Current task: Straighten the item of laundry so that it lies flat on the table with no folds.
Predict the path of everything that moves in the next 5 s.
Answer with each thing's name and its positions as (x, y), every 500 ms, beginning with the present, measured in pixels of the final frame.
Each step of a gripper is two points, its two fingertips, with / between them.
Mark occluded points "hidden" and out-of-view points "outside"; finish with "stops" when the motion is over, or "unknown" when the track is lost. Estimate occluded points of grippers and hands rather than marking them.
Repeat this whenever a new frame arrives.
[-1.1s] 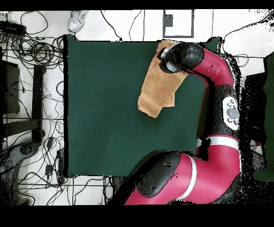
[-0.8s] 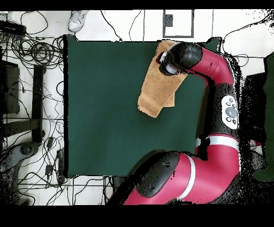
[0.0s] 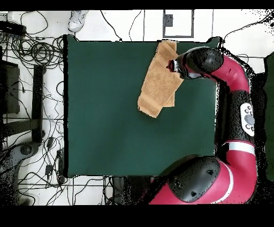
gripper: (170, 67)/(178, 66) (167, 66)/(175, 64) (162, 69)/(170, 67) (166, 74)/(173, 71) (169, 73)/(176, 71) (170, 73)/(177, 72) (171, 73)/(178, 72) (172, 73)/(180, 72) (174, 74)/(182, 72) (178, 74)/(186, 73) (181, 75)/(189, 74)

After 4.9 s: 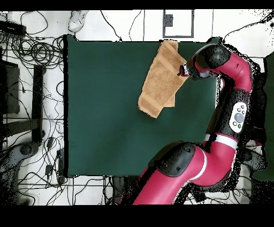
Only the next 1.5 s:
gripper: (180, 74)/(187, 73) (186, 76)/(194, 75) (187, 76)/(195, 75) (184, 74)/(192, 72)

